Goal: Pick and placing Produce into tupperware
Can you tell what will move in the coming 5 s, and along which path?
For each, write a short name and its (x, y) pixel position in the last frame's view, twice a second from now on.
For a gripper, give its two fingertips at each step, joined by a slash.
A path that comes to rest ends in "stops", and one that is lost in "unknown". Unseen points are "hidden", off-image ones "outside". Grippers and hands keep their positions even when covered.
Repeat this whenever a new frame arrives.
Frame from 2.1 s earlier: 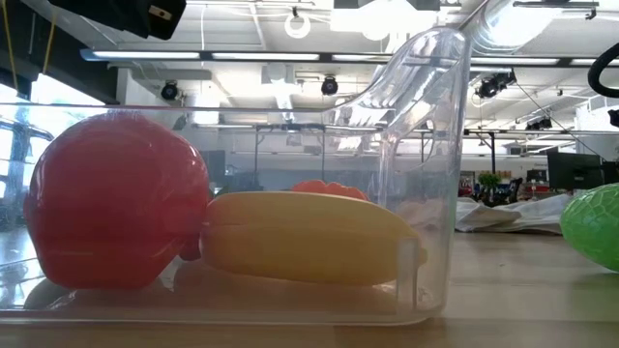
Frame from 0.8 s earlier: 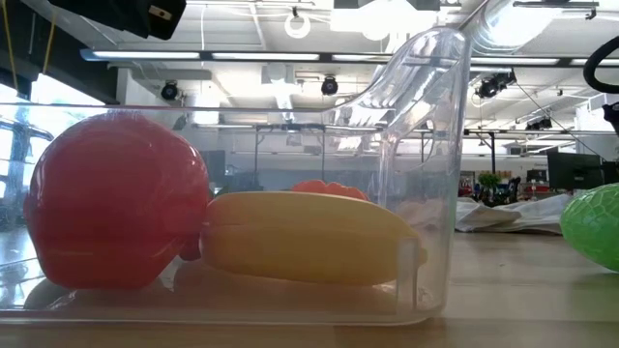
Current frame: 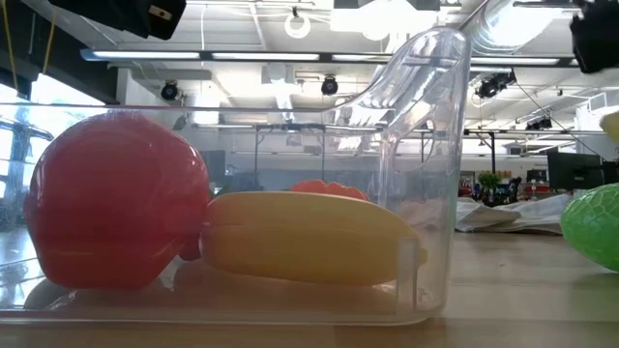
yellow toy lemon: (616, 128) hidden hidden hidden hidden (274, 103) (261, 122) (251, 141) (250, 140) (242, 156) (230, 194)
clear plastic container: (224, 203) (224, 203) (224, 203) (224, 203) (224, 203) (224, 203) (223, 187) (221, 167) (221, 180) (221, 197) (222, 202)
red toy apple: (117, 200) (117, 200) (117, 200) (117, 200) (117, 200) (117, 200) (123, 191) (131, 180) (119, 188) (97, 198) (90, 201)
long yellow toy fruit: (310, 238) (310, 238) (310, 238) (310, 238) (310, 238) (310, 238) (311, 227) (311, 214) (312, 222) (308, 233) (298, 238)
robot's right gripper: outside outside/(537, 21) outside outside (313, 66)/(308, 108) (275, 97)/(272, 140) (266, 131)/(264, 167) (256, 151)/(256, 184) (253, 147)/(253, 179) (244, 139)/(246, 174) (240, 131)/(243, 174)

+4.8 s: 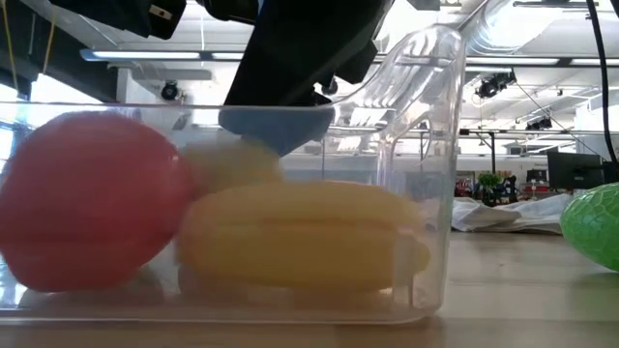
yellow toy lemon: (231, 182) (229, 214) (236, 217) stops
robot's right gripper: (241, 132)/(243, 174) (233, 126)/(238, 170) outside/(273, 49) outside/(386, 9) (509, 13)/(533, 37) (596, 87)/outside (593, 136)/outside (601, 189)/outside (608, 241)/outside (597, 244)/outside (600, 259)/outside

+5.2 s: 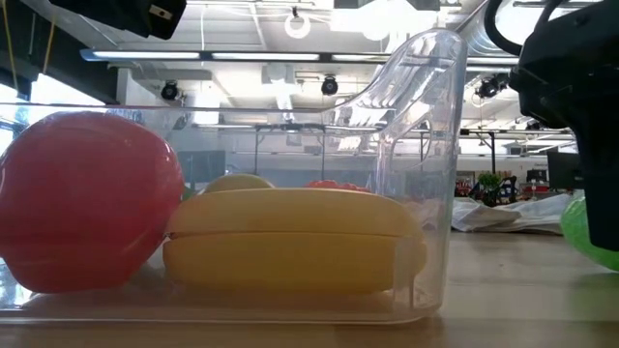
bumpy green toy fruit: (613, 228) (616, 228) (617, 228) (606, 224) (574, 182) (532, 93) hidden hidden (293, 2) (288, 31) (280, 74)
robot's right gripper: (603, 260)/outside (604, 264)/outside (603, 264)/outside (601, 264)/outside (553, 224)/(595, 247) (490, 102)/(512, 139) (432, 1)/(443, 54) outside outside (244, 26)/(262, 90) (265, 97)/(285, 143)

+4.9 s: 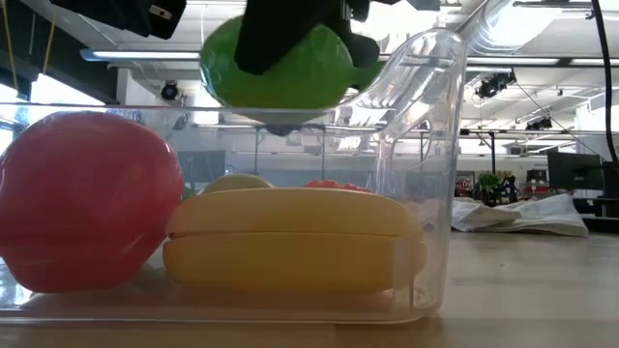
yellow toy lemon: (236, 217) (230, 216) (225, 215) stops
bumpy green toy fruit: (280, 69) (276, 94) (272, 120) (269, 142) (271, 151) (272, 159) (274, 166) stops
robot's right gripper: (263, 79)/(283, 130) (265, 125)/(285, 164) (259, 143)/(280, 175) (250, 160)/(276, 191) (242, 157)/(270, 188) (237, 152)/(271, 191) (230, 79)/(264, 136) (398, 15)/(412, 54) outside outside outside

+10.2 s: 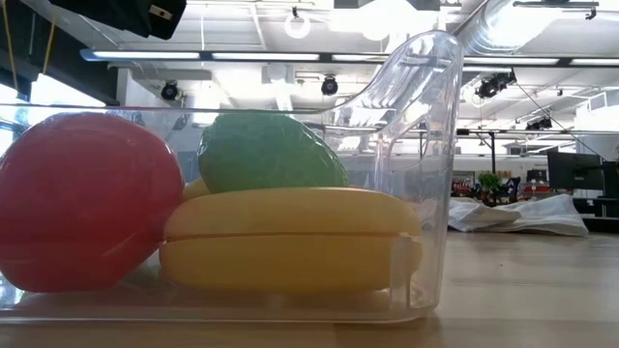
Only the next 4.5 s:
robot's right gripper: outside outside outside outside outside outside outside outside/(516, 24) outside outside/(248, 42)

